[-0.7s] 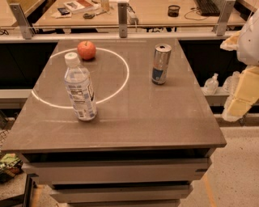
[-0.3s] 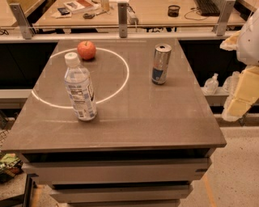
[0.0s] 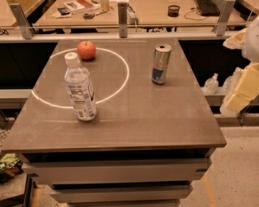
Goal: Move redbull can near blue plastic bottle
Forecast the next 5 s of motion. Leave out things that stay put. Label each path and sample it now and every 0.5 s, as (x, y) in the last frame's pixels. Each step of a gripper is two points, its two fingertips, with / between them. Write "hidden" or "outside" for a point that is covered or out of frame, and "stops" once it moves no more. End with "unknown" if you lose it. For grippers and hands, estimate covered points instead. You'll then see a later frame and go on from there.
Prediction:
robot gripper: (226, 113)/(225, 44) (221, 97)/(234, 39) (208, 92)/(227, 46) (194, 92)/(215, 57) (187, 94)/(211, 65) (181, 92)/(207, 64) (171, 85)/(200, 58) (162, 77)/(193, 52) (157, 76)/(187, 51) (153, 75)/(181, 50) (149, 74)/(171, 51)

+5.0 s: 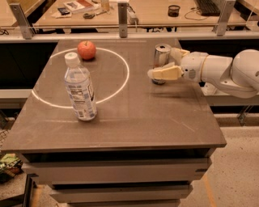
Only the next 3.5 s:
silver and blue Red Bull can: (161, 64) (161, 64) (153, 64) (140, 65) (127, 66) (122, 73) (117, 80) (113, 85)
robot gripper: (149, 74)/(171, 51) (153, 68)/(165, 56) (145, 68)/(155, 57) (133, 69)/(141, 57) (121, 71)/(128, 57) (115, 78)/(122, 63) (110, 85)/(117, 70) (106, 90)/(113, 74)

